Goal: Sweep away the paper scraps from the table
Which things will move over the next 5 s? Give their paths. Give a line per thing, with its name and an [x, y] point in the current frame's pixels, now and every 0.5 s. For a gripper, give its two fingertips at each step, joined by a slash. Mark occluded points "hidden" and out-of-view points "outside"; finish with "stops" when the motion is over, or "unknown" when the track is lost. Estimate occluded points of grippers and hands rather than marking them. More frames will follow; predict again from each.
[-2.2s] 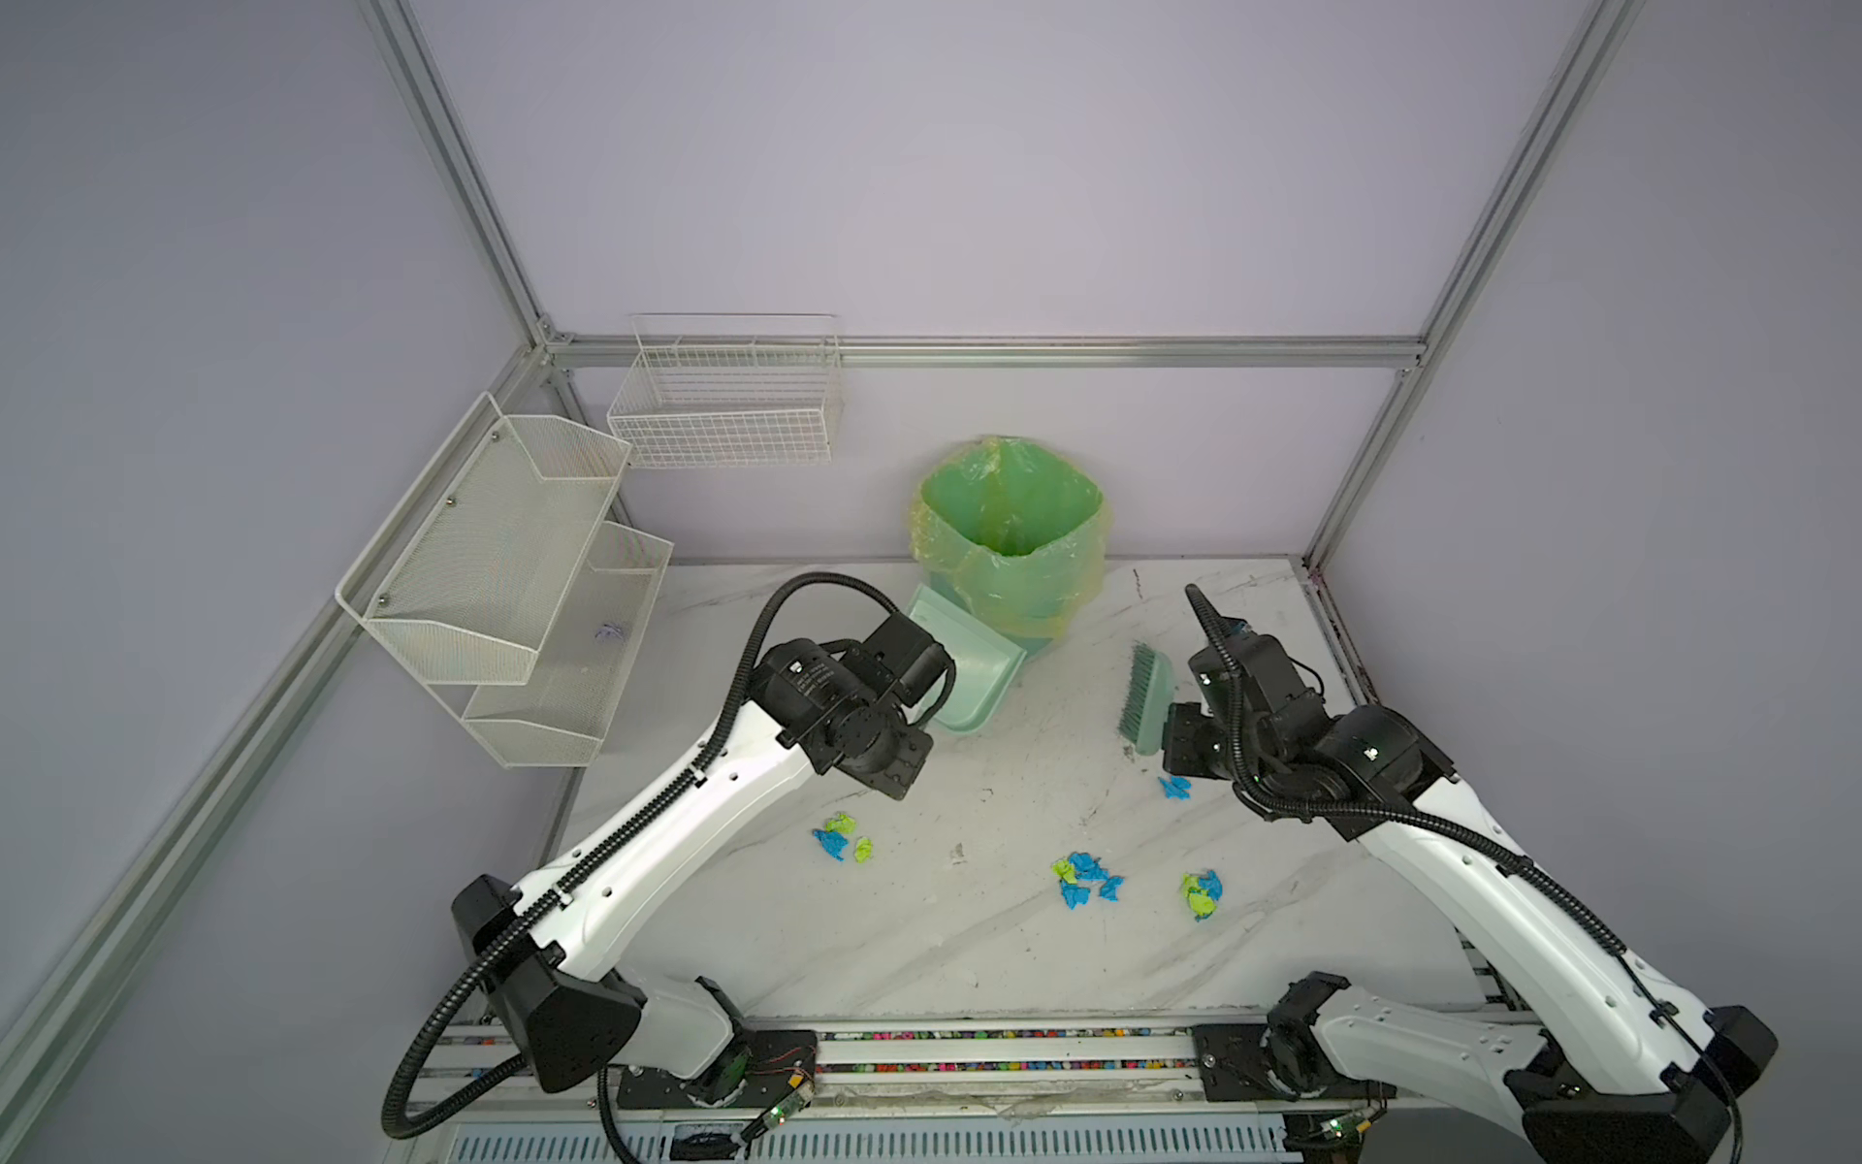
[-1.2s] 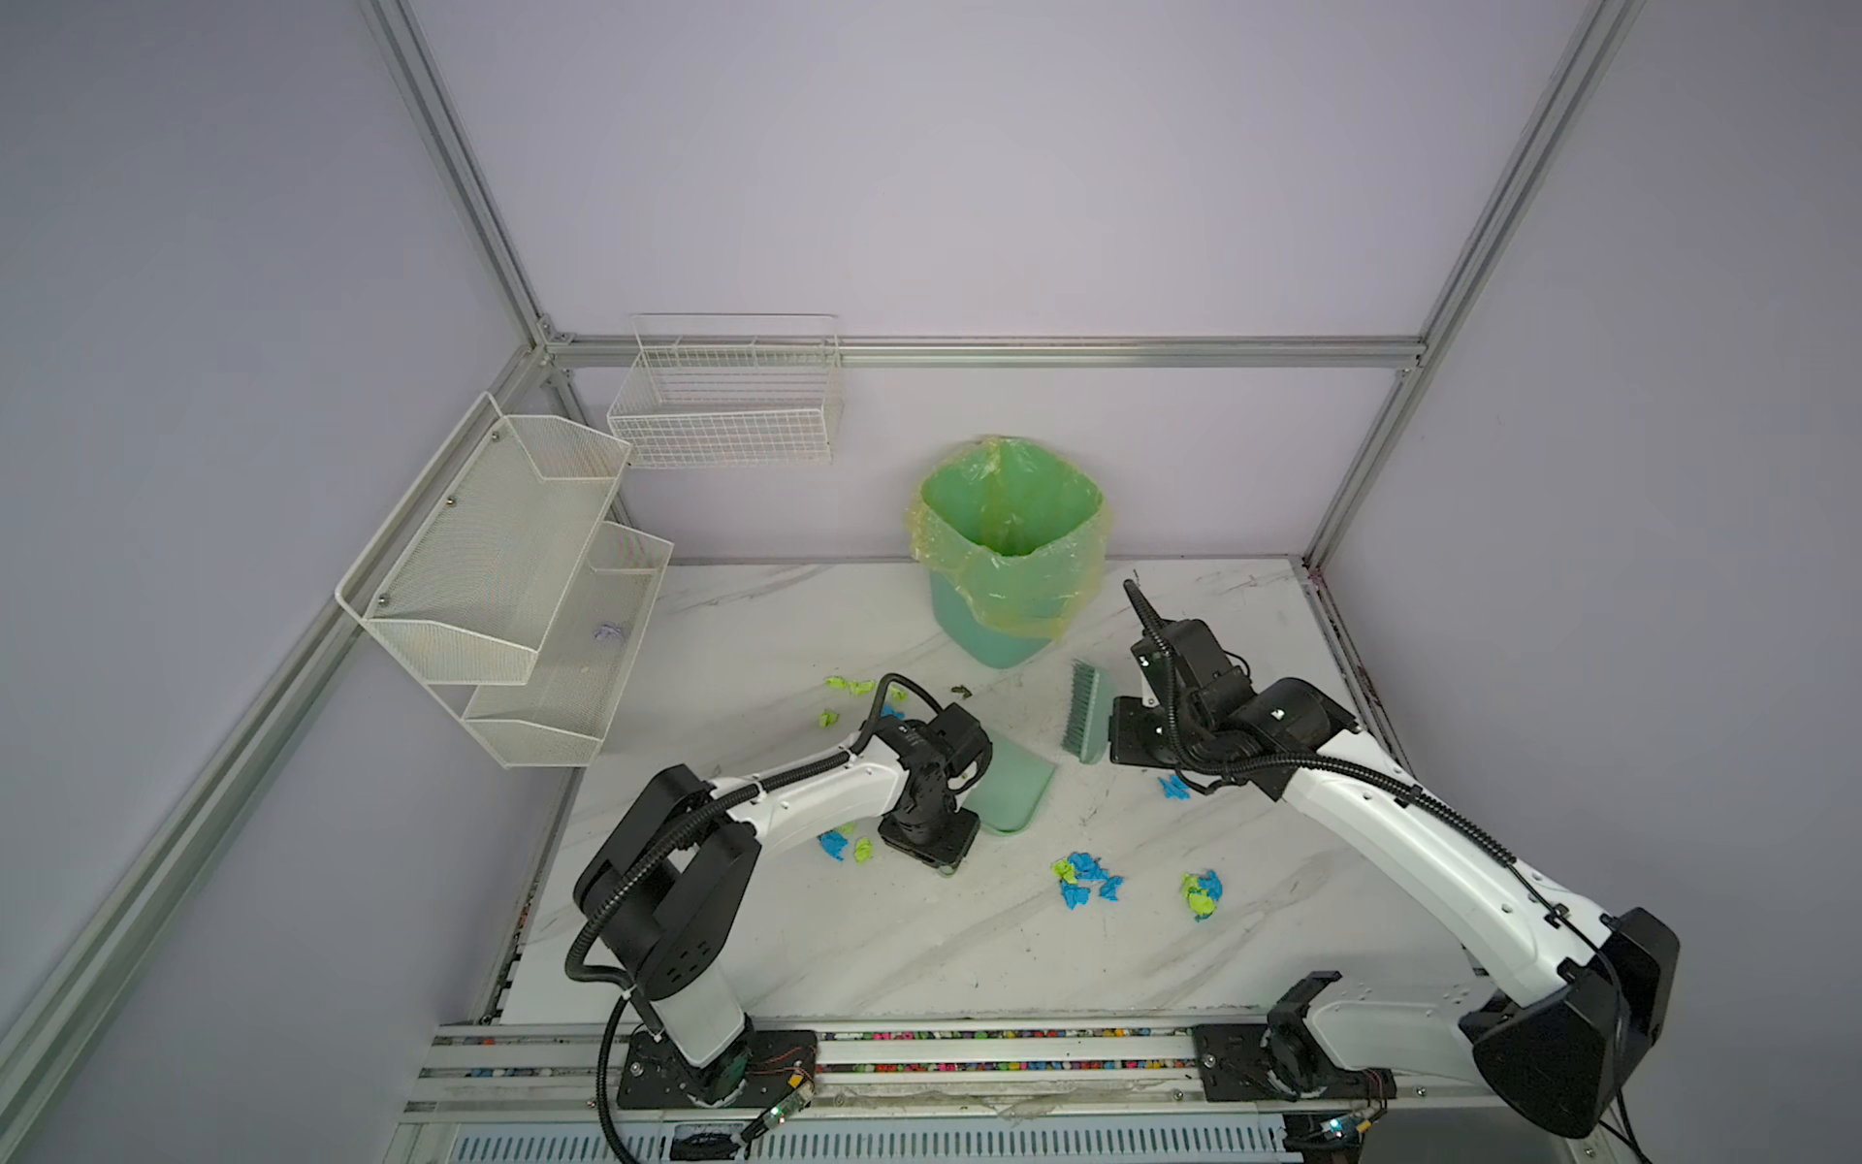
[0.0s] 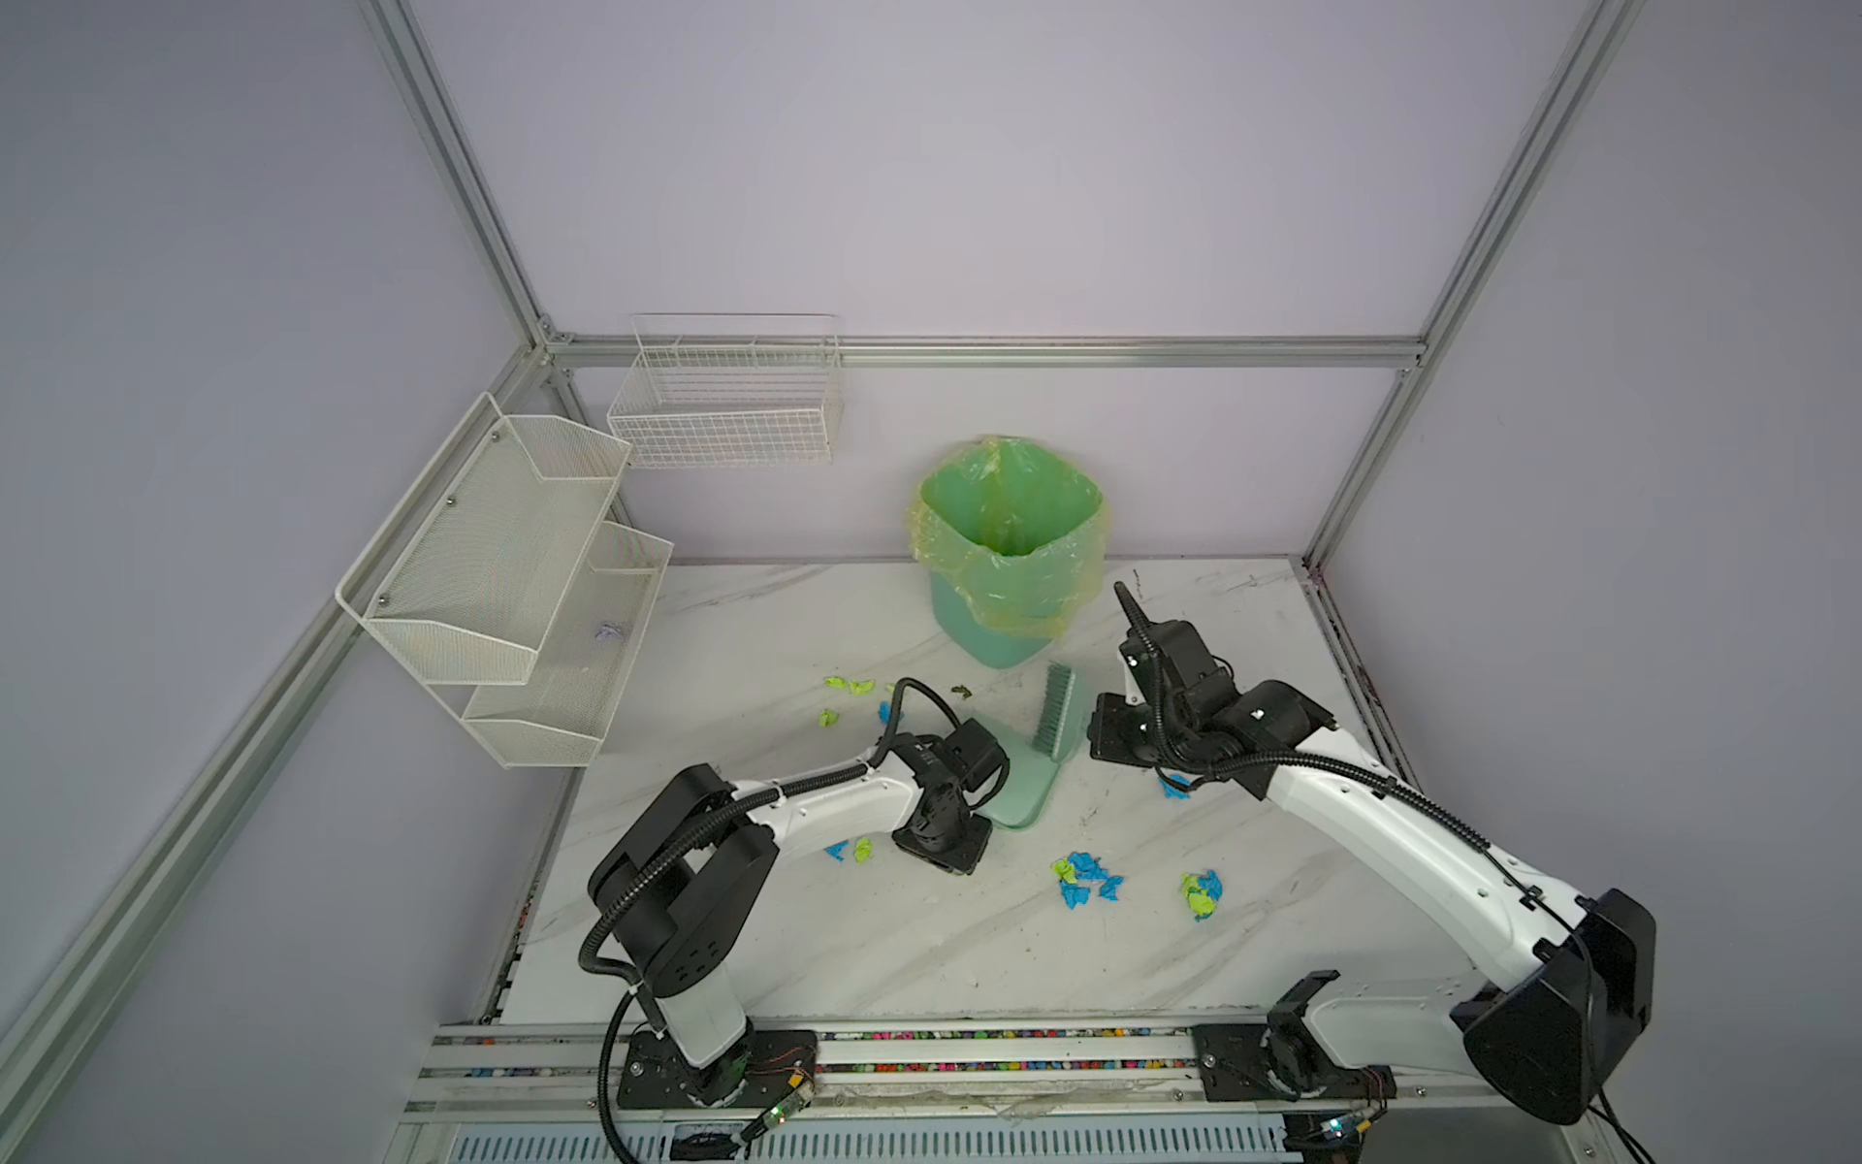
green dustpan: [1004, 783] [992, 792] [986, 806] [989, 815] [994, 818] [991, 822] [985, 831] [979, 844] [972, 873] [966, 902] [975, 926]
green hand brush: [1071, 716] [1155, 722] [1217, 761] [1251, 805] [1255, 837] [1241, 853] [1199, 861] [1152, 832] [1152, 816] stops
small blue-green paper scrap clump: [1202, 893] [1202, 893] [1202, 893] [1202, 893] [1202, 893] [1196, 893] [1164, 891] [1114, 882] [1098, 883] [1083, 884] [1076, 885]
robot's left gripper: [956, 856]/[958, 857] [937, 868]/[939, 869] [923, 885]/[924, 886] [925, 891]/[927, 892] [927, 893]/[929, 894] [923, 898]/[924, 898] [917, 903]/[918, 903] [911, 911]/[912, 912] [896, 931]/[898, 931] [880, 964]/[882, 965] [880, 985]/[882, 986]
robot's right gripper: [1090, 732]/[1097, 734] [1160, 737]/[1168, 738] [1221, 778]/[1230, 779] [1266, 801]/[1276, 803] [1257, 840]/[1266, 842] [1230, 853]/[1239, 854] [1188, 868]/[1197, 868] [1150, 843]/[1159, 844] [1115, 798]/[1123, 798] [1160, 803]/[1168, 803] [1167, 824]/[1176, 823]

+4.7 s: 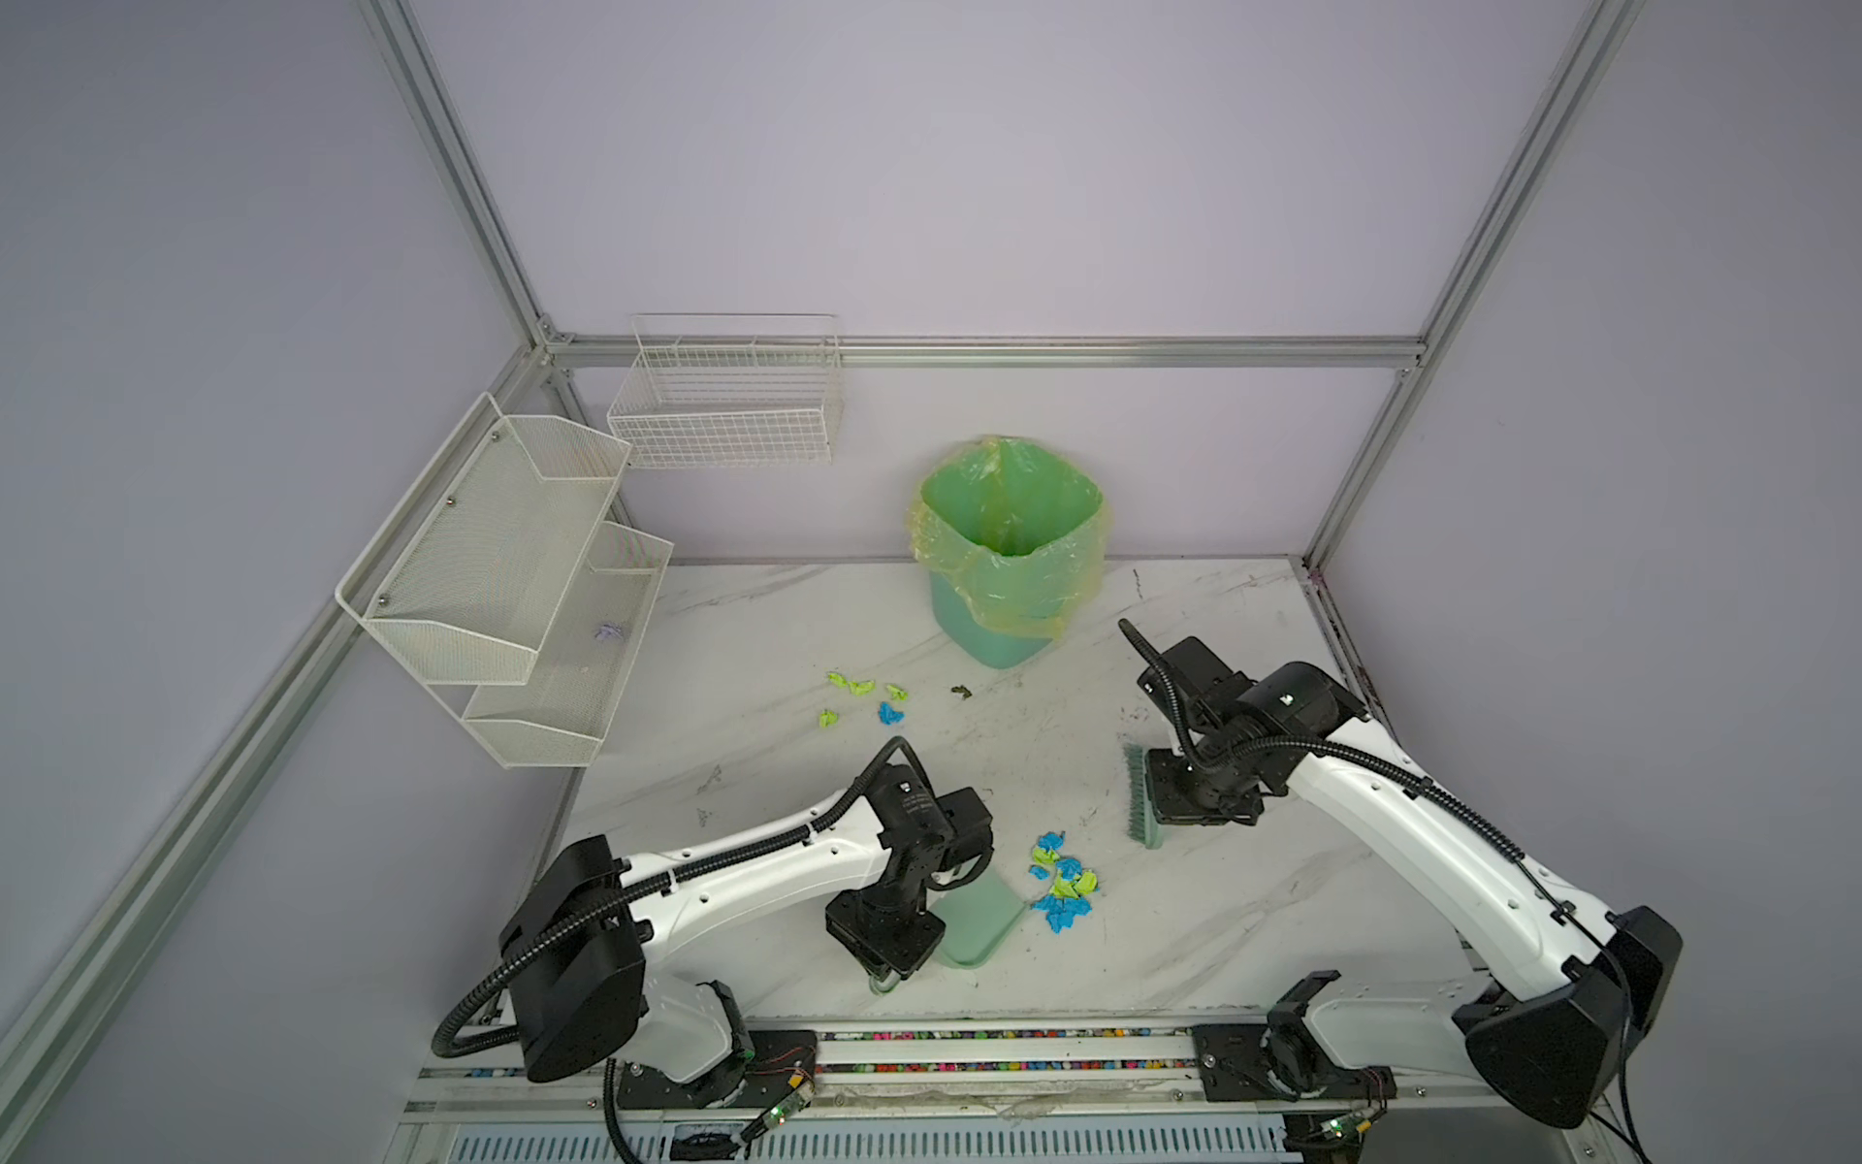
green dustpan: [963, 914] [983, 934] [986, 934] [995, 934] [1009, 925] [1022, 911] [1028, 882] [1028, 842] [1008, 746] [963, 652] [923, 563]
green hand brush: [1152, 794] [1152, 812] [1146, 821] [1140, 829] [1090, 853] [1051, 854] [1072, 783] [1098, 757] [1126, 747] stops
large blue-green paper scrap clump: [1056, 882] [1056, 882] [1056, 882] [1056, 882] [1034, 915] [1016, 936] [1019, 906] [1020, 865] [1004, 766] [960, 674] [927, 584]
small blue-green paper scrap clump: [1076, 885] [1076, 885] [1076, 885] [1076, 885] hidden hidden hidden [1009, 850] [995, 759] [950, 668] [915, 580]
blue and lime paper scrap pair: [1047, 847] [1047, 847] [1047, 847] [1047, 847] hidden hidden hidden hidden hidden [1042, 806] [1042, 806]
robot's left gripper: [879, 977]/[880, 978] [895, 994]/[896, 995] [904, 995]/[905, 996] [911, 996]/[912, 997] [915, 997]/[916, 998] [939, 968]/[941, 969] [947, 934]/[949, 935] [949, 910]/[950, 911] [940, 832]/[941, 833] [906, 733]/[907, 734] [871, 648]/[872, 648]
robot's right gripper: [1167, 812]/[1175, 811] [1167, 828]/[1175, 827] [1164, 835]/[1172, 834] [1157, 845]/[1165, 845] [1093, 872]/[1100, 871] [1059, 866]/[1066, 864] [1095, 796]/[1103, 796] [1118, 775]/[1126, 776] [1145, 772]/[1152, 773] stops

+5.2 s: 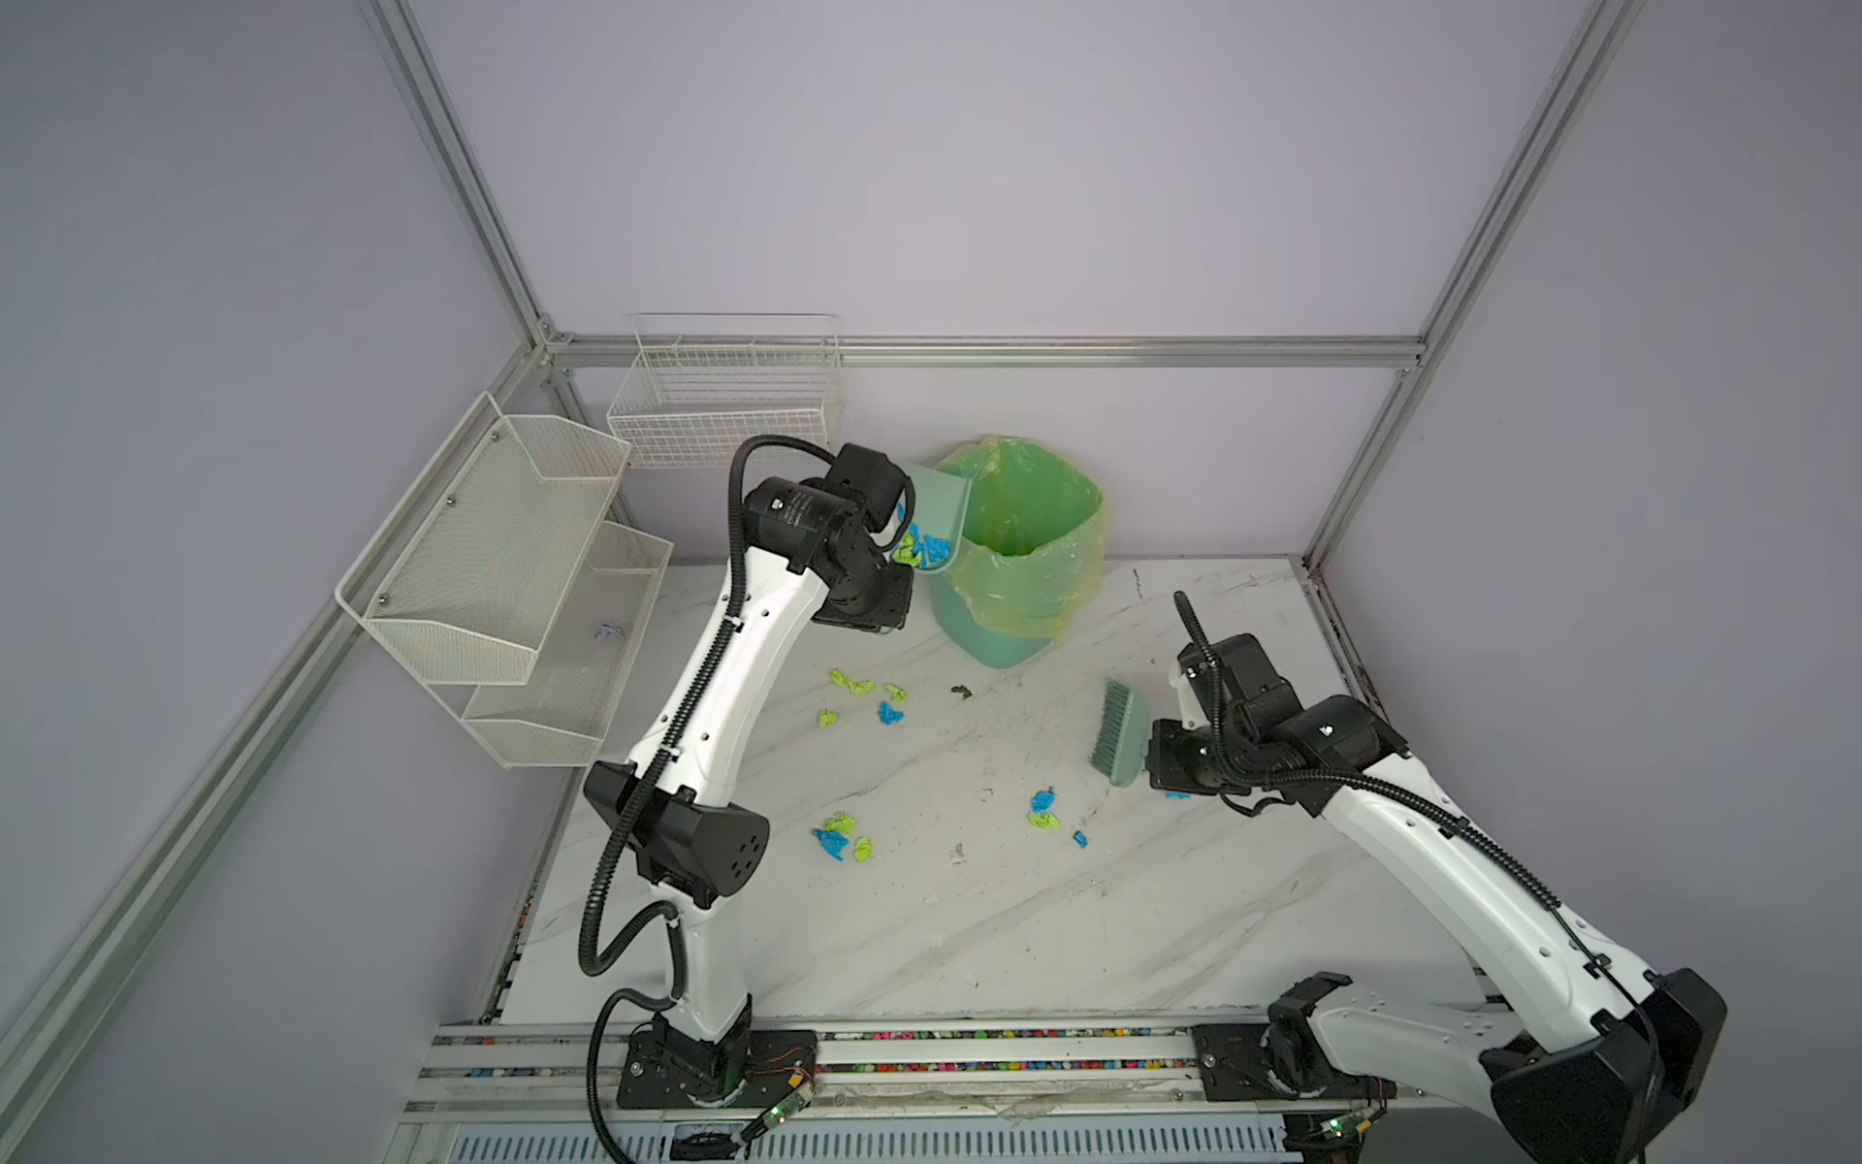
green dustpan: [913, 527] [902, 466] [938, 444] [972, 427] [996, 442] [1001, 455] [966, 441] [962, 533] [967, 654] [973, 750] [976, 747]
green hand brush: [1132, 736] [1140, 745] [1131, 742] [1123, 739] [1123, 737] [1125, 729] [1126, 723] [1116, 711] [1104, 698] [1088, 687] [1065, 690]
large blue-green paper scrap clump: [922, 547] [925, 492] [927, 475] [928, 460] hidden hidden hidden hidden hidden hidden hidden
small blue-green paper scrap clump: [911, 544] [913, 492] hidden hidden hidden hidden hidden hidden hidden hidden hidden
tiny blue paper scrap: [1079, 838] [1079, 838] [1079, 838] [1079, 838] [1079, 838] [1079, 838] [1079, 838] [1094, 836] [1112, 834] stops
robot's left gripper: [879, 615]/[881, 615] [891, 560]/[892, 560] [905, 539]/[907, 539] [925, 513]/[926, 514] [928, 486]/[928, 487] [924, 494]/[924, 495] [893, 524]/[893, 525] [879, 661]/[880, 662] [889, 797]/[890, 797] [926, 822]/[927, 822] [928, 818]/[941, 823]
robot's right gripper: [1149, 763]/[1157, 764] [1156, 772]/[1163, 773] [1140, 765]/[1148, 766] [1136, 766]/[1143, 767] [1136, 764]/[1143, 766] [1140, 761]/[1147, 762] [1139, 752]/[1146, 753] [1138, 749]/[1145, 751] [1131, 727]/[1138, 729] [1105, 714]/[1111, 716] [1076, 722]/[1083, 724]

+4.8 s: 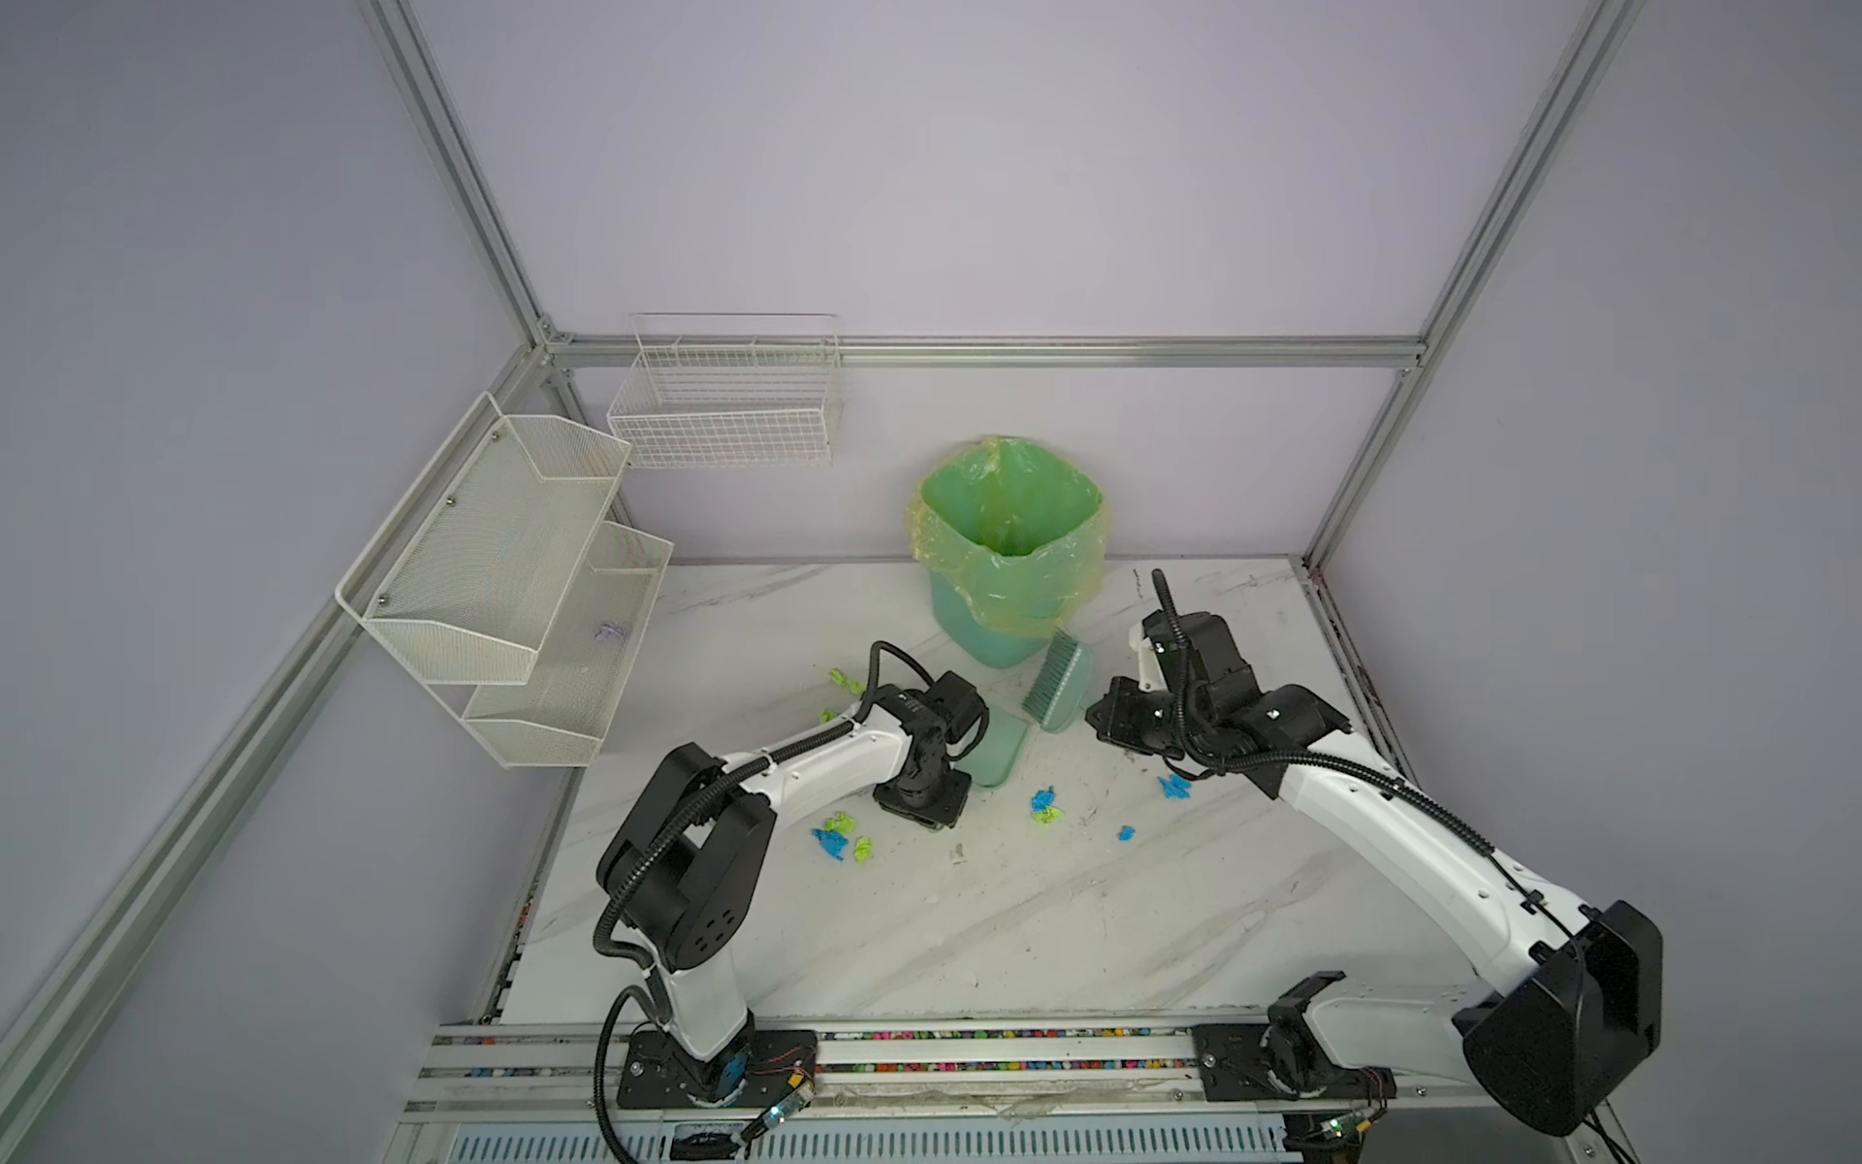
green dustpan: [978, 748] [975, 745] [972, 745] [973, 748] [974, 753] [970, 762] [967, 774] [972, 798] [977, 815] [975, 850] [972, 858]
green hand brush: [1071, 687] [1059, 694] [1056, 698] [1057, 698] [1059, 698] [1089, 707] [1159, 712] [1211, 745] [1207, 780] [1180, 780] [1122, 783]
tiny blue paper scrap: [1126, 832] [1126, 832] [1093, 825] [1085, 824] stops
robot's left gripper: [930, 815]/[937, 817] [929, 816]/[941, 821] [921, 795]/[947, 806] [922, 808]/[945, 817] [933, 820]/[935, 820] [929, 825]/[930, 825] [915, 838]/[916, 839] [914, 869]/[915, 870] [920, 879]/[921, 880] [918, 909]/[919, 910] [902, 917]/[904, 918]
robot's right gripper: [1086, 717]/[1092, 719] [1076, 722]/[1082, 724] [1076, 726]/[1082, 728] [1076, 729]/[1082, 731] [1078, 728]/[1084, 730] [1097, 734]/[1103, 736] [1167, 741]/[1175, 743] [1220, 760]/[1229, 760] [1207, 794]/[1215, 794] [1174, 783]/[1181, 781] [1120, 801]/[1127, 797]

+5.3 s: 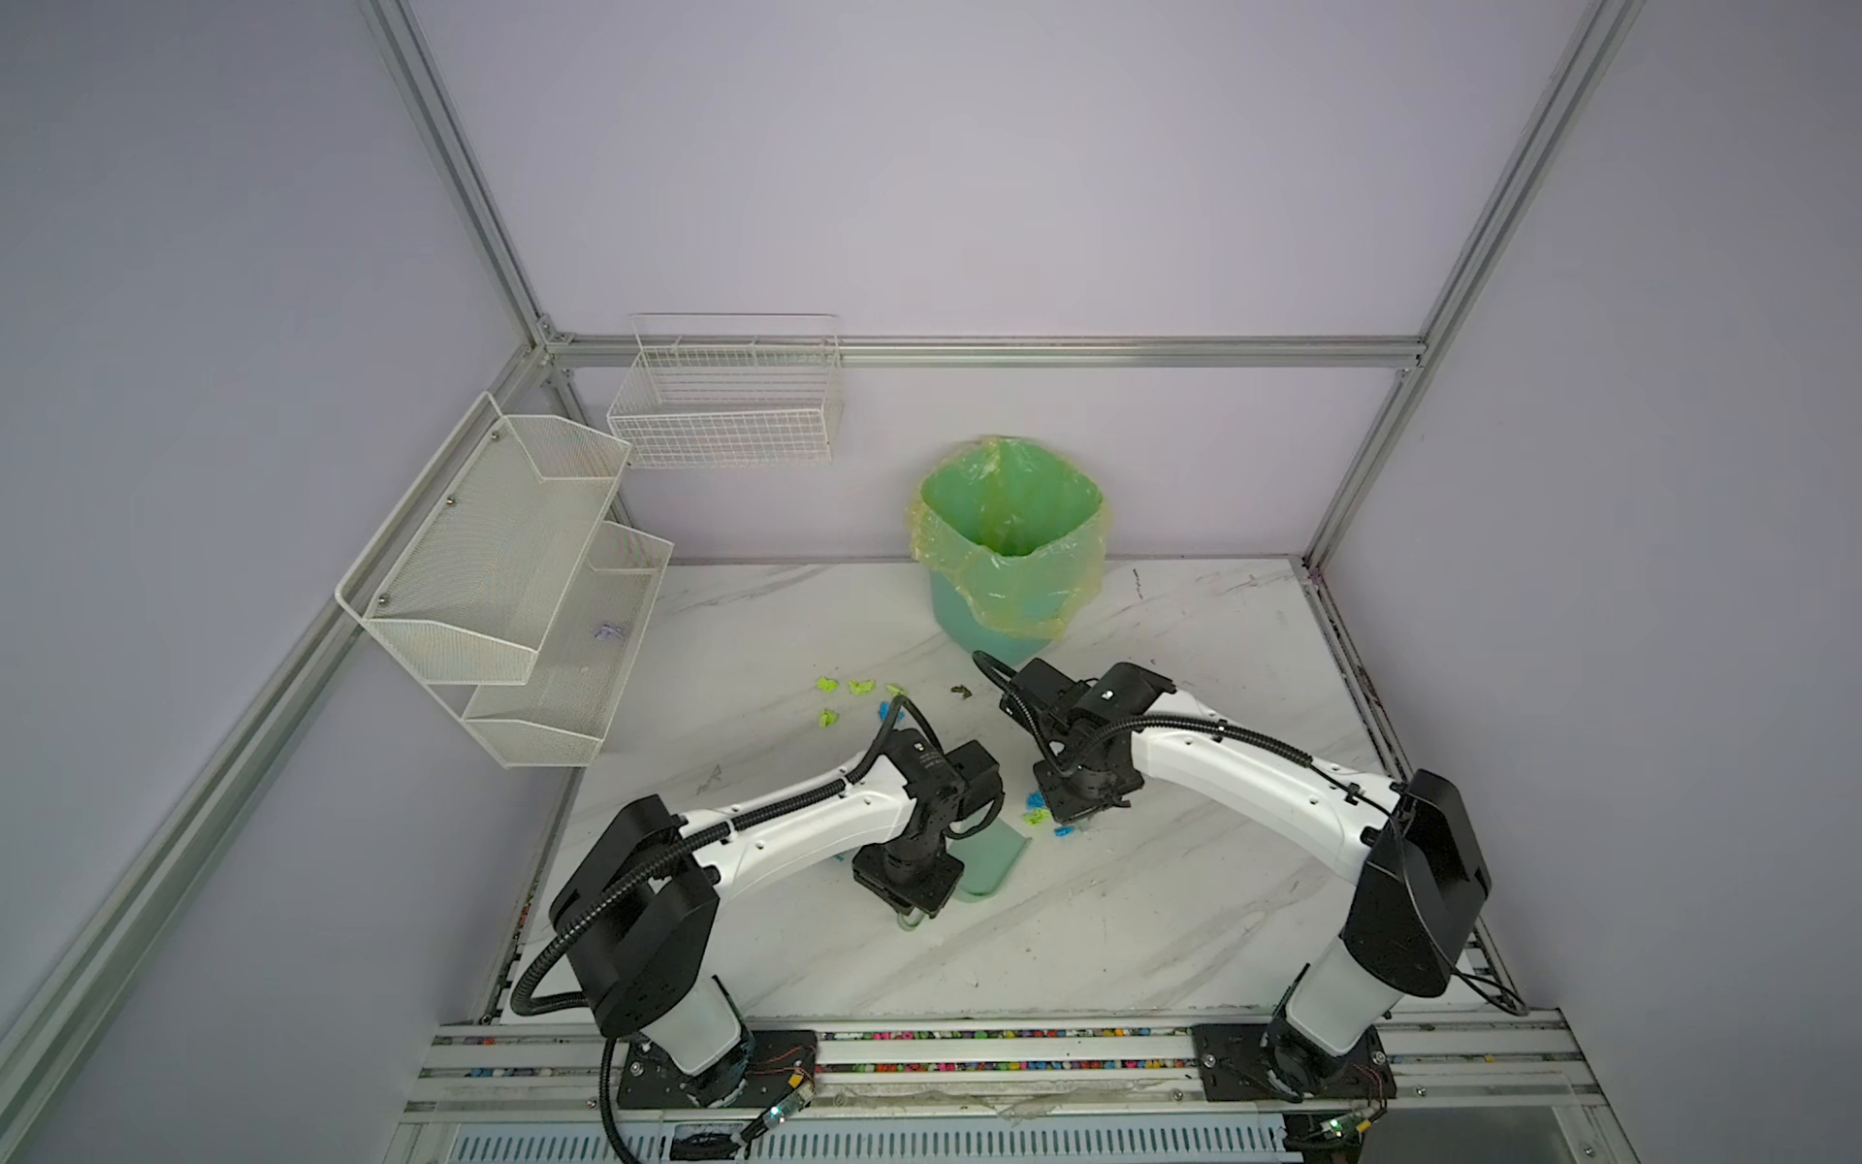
green hand brush: [1076, 789] [1068, 770] [1059, 752] [1050, 733] [1023, 750] [995, 783] [968, 747] [960, 738] [966, 761] [979, 780] [973, 737]
tiny blue paper scrap: [1062, 832] [1050, 842] [1039, 852] [1027, 861] stops
blue and lime paper scrap pair: [1036, 809] [1025, 801] [1014, 793] [1004, 786] [989, 782] [968, 808] hidden hidden hidden hidden [966, 800]
robot's right gripper: [1074, 805]/[1081, 802] [1009, 795]/[1016, 793] [1042, 767]/[1050, 766] [1061, 754]/[1068, 752] [1040, 769]/[1047, 765] [1005, 796]/[1012, 792] [991, 773]/[997, 770] [955, 727]/[961, 724] [963, 759]/[969, 755] [983, 801]/[989, 797] [1000, 756]/[1006, 753]

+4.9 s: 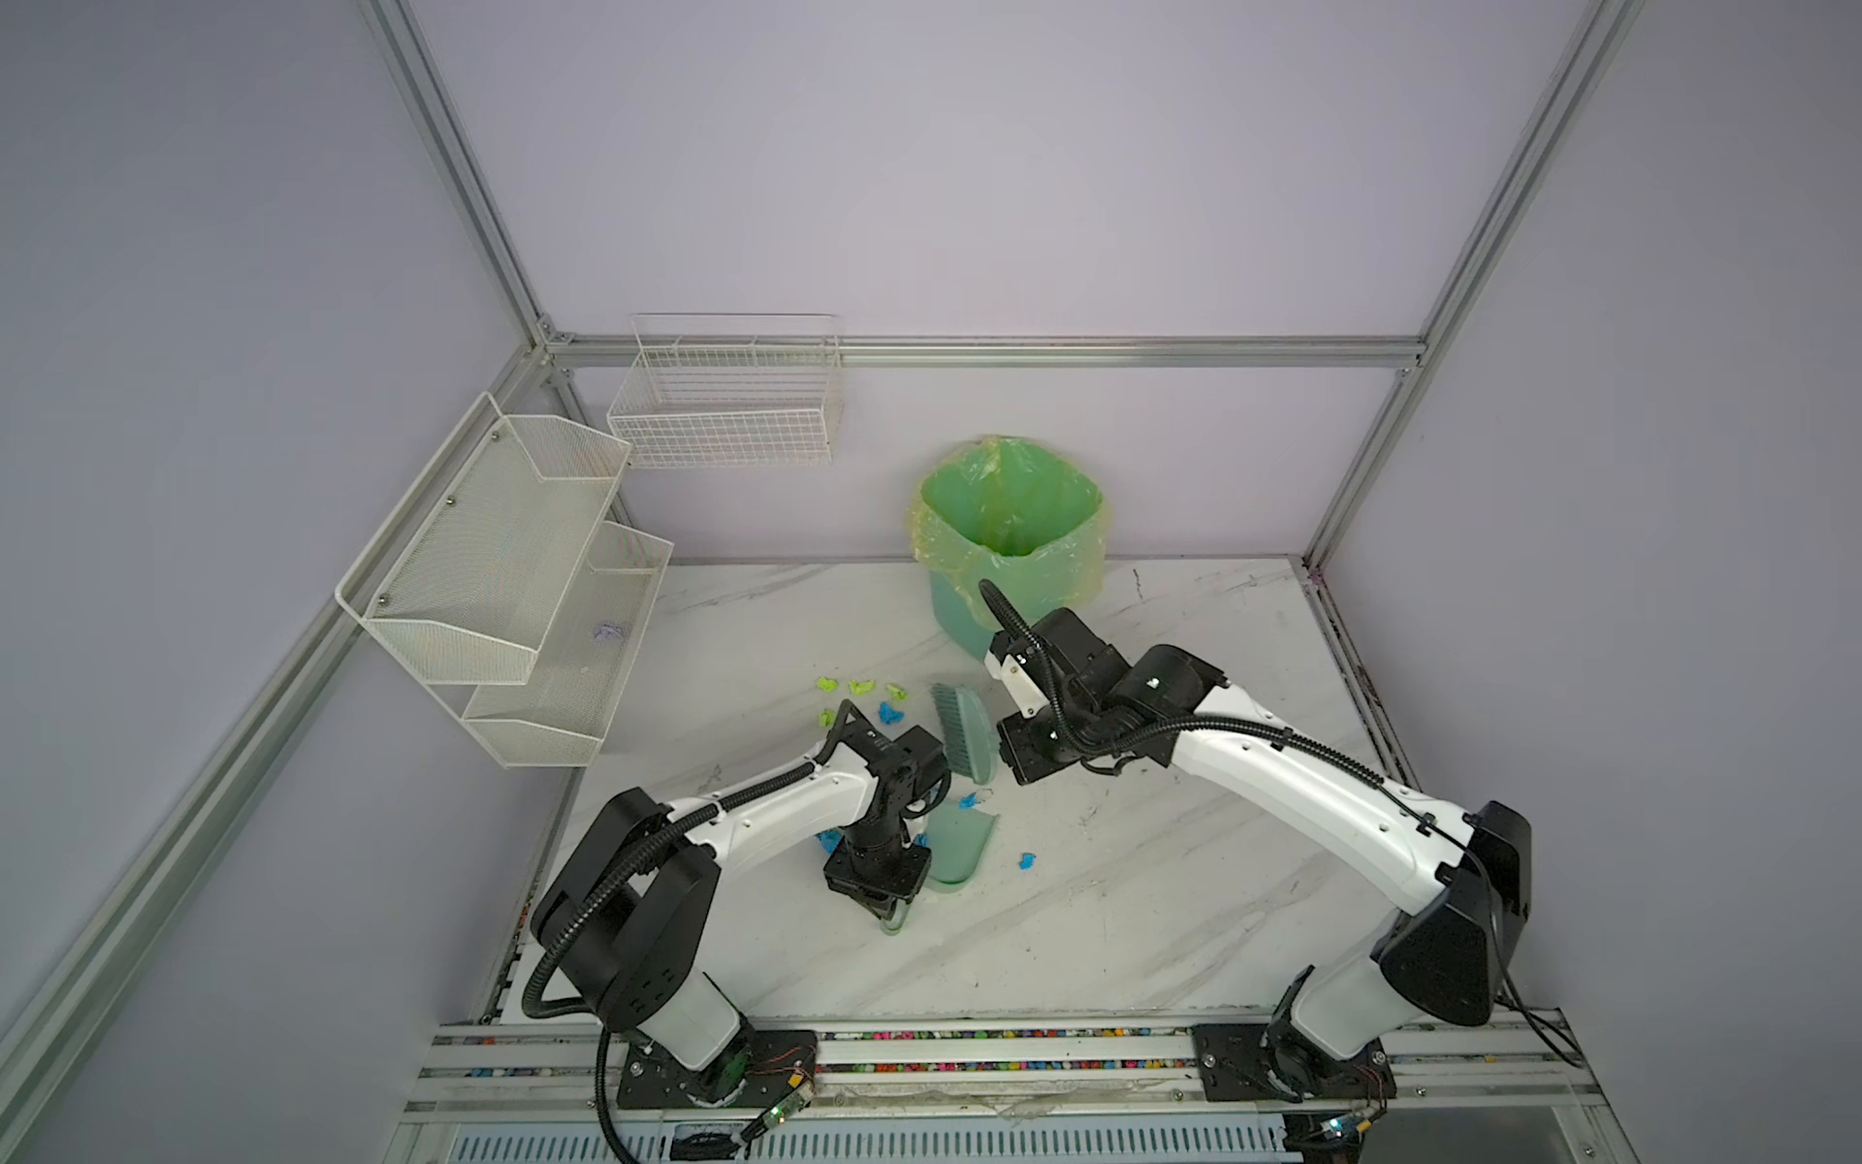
green dustpan: [946, 850] [934, 856] [925, 861] [929, 860] [938, 867] [947, 888] [950, 905] [956, 906] [959, 902] [964, 863] [969, 826]
green hand brush: [975, 736] [966, 740] [946, 760] [989, 760] [1046, 772] [1089, 803] [1075, 822] [1032, 832] [1003, 821] [1049, 765] [1100, 722]
blue paper scrap: [922, 841] [909, 848] [899, 853] hidden hidden [919, 879] [924, 898] [932, 900] [936, 897] [943, 863] [949, 829]
robot's left gripper: [886, 918]/[887, 918] [871, 927]/[873, 927] [867, 935]/[868, 935] [871, 933]/[872, 933] [879, 940]/[881, 941] [873, 948]/[875, 948] [873, 973]/[875, 974] [881, 972]/[882, 973] [881, 972]/[882, 973] [896, 942]/[897, 943] [891, 864]/[893, 864]
robot's right gripper: [1001, 758]/[1007, 756] [986, 745]/[992, 743] [969, 778]/[975, 775] [985, 795]/[991, 791] [1079, 795]/[1087, 794] [1120, 833]/[1128, 831] [1094, 844]/[1102, 843] [1064, 856]/[1071, 854] [1011, 859]/[1018, 857] [1066, 797]/[1074, 796] [1115, 747]/[1123, 747]

